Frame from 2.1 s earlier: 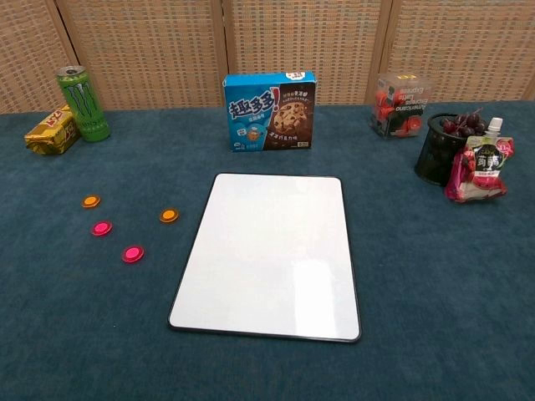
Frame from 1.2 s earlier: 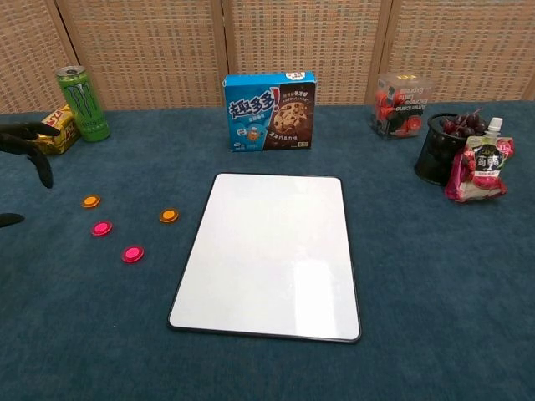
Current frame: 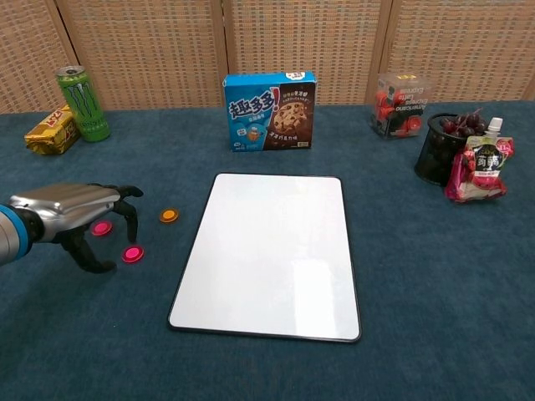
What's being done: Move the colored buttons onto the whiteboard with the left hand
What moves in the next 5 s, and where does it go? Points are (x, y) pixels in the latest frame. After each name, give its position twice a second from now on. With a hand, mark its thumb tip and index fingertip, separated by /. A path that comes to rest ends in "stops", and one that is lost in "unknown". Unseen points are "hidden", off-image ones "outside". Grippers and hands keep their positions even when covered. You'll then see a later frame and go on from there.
pink round button: (132, 254) (131, 258) (157, 252) (203, 252) (222, 267) stops
orange round button: (169, 216) (169, 216) (169, 216) (169, 216) (169, 216) (169, 216) (168, 216) (166, 220) (194, 219) (219, 226) (223, 230)
left robot hand: (114, 265)/(132, 241) (122, 270)/(136, 248) (151, 265)/(163, 243) (191, 252)/(208, 220) (189, 237)/(215, 192) (166, 222)/(181, 198) (164, 226)/(177, 205) (163, 231)/(171, 212) (192, 229)/(199, 212) (194, 219)/(208, 188) (150, 218)/(168, 184)

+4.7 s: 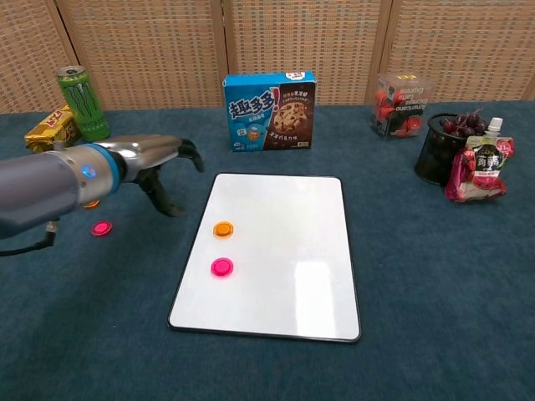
pink round button: (101, 228) (101, 228) (101, 228) (101, 229) (108, 229) (211, 240) (252, 252) (259, 262) (262, 268) stops
left robot hand: (183, 211)/(201, 170) (128, 224)/(145, 194) (87, 235)/(102, 214) (97, 242)/(110, 220) (106, 240)/(115, 221) (208, 253)/(218, 232) (250, 265)/(258, 244) (253, 266)/(269, 233) (222, 235)/(243, 195) (106, 197)/(115, 180) (97, 201)/(105, 186)

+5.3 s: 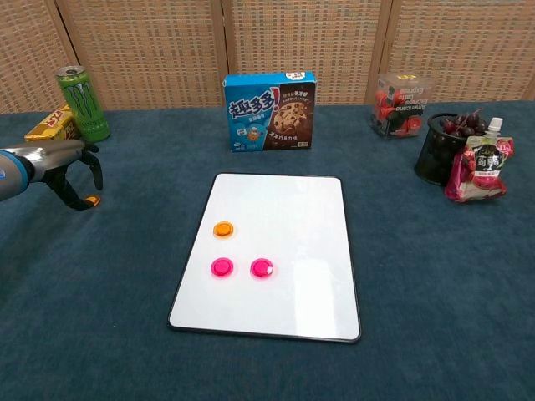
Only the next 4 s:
orange round button: (90, 201) (90, 201) (94, 202) (118, 197) (196, 209) (240, 220) (249, 226) (252, 231) (252, 231)
left robot hand: (92, 204)/(99, 189) (85, 210)/(93, 194) (89, 212)/(96, 195) (115, 206)/(121, 190) (194, 218)/(200, 201) (238, 230)/(243, 213) (247, 234)/(253, 216) (245, 225)/(257, 185) (238, 209)/(257, 137)

